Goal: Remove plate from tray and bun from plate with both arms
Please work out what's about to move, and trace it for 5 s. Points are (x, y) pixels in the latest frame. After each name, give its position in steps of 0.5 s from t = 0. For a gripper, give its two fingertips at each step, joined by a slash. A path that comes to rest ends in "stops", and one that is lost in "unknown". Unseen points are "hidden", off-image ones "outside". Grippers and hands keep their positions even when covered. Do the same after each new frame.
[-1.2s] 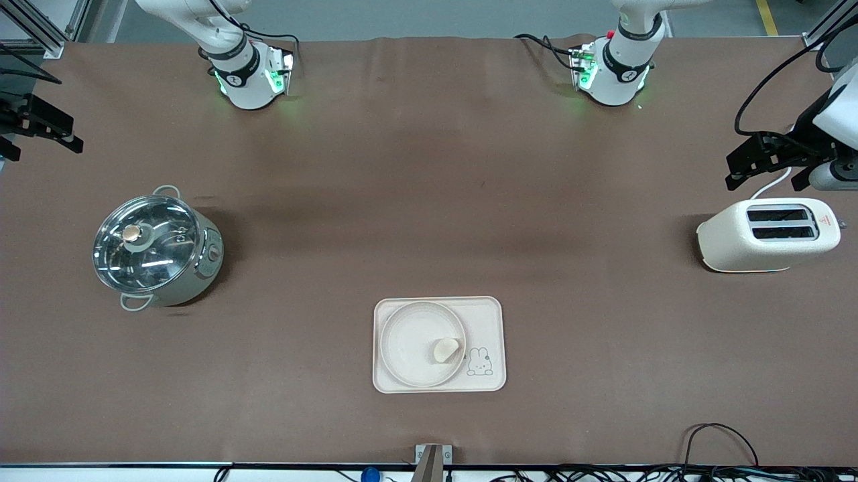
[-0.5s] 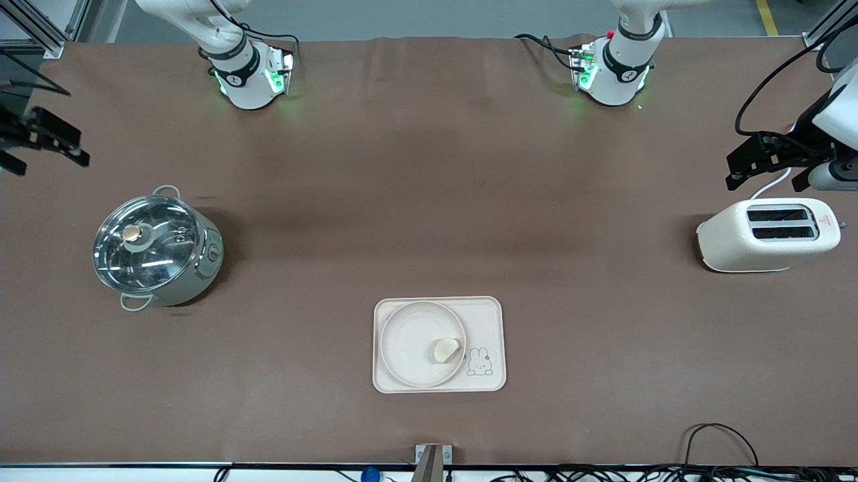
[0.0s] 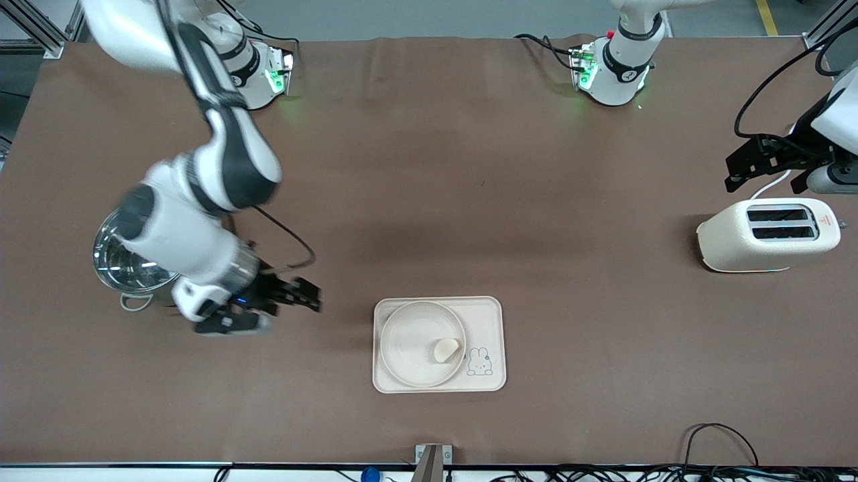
round cream plate: (422, 344) (422, 344) (422, 344) (422, 344) (424, 345) (430, 341) (436, 305) (434, 263) (434, 259) stops
small white bun: (446, 349) (446, 349) (446, 349) (446, 349) (448, 351) (452, 349) (457, 312) (454, 268) (454, 265) stops
robot's left gripper: (730, 188)/(790, 189) (730, 189)/(790, 190) (730, 188)/(790, 190) (730, 188)/(790, 190) (730, 188)/(790, 190) (730, 188)/(790, 191) (730, 188)/(791, 190) (730, 188)/(791, 190) (685, 186)/(739, 185) (516, 228)/(561, 221) (443, 250)/(481, 244)
robot's right gripper: (273, 309)/(313, 306) (359, 346)/(396, 344) (364, 354)/(391, 353) (372, 355)/(386, 354) (378, 356)/(387, 355) (388, 357)/(391, 356) (404, 317)/(406, 316) (391, 272)/(393, 272) (392, 261)/(407, 258) (276, 266)/(314, 260) (81, 240)/(130, 240)

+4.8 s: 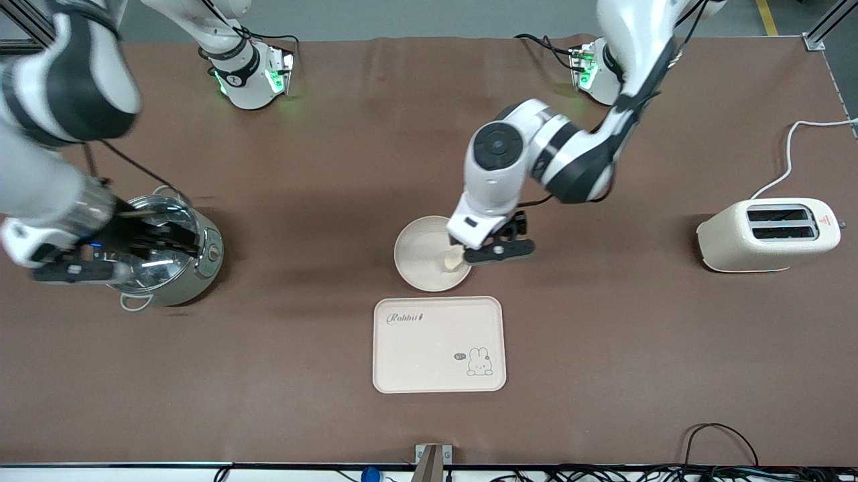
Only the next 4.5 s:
small white bun: (454, 260) hidden hidden hidden (482, 279) (589, 298) (596, 290) (607, 289) stops
robot's left gripper: (463, 246)/(503, 240) (431, 257)/(466, 250) (434, 263)/(468, 258) (441, 265)/(462, 261) (475, 271)/(480, 270) (597, 287)/(601, 287) (587, 281)/(604, 282) (624, 303)/(668, 306) (657, 268)/(711, 270) (721, 217)/(779, 219)
robot's right gripper: (148, 255)/(194, 253) (17, 183)/(71, 186) (10, 162)/(69, 164) (18, 171)/(77, 173) (25, 172)/(85, 172) stops

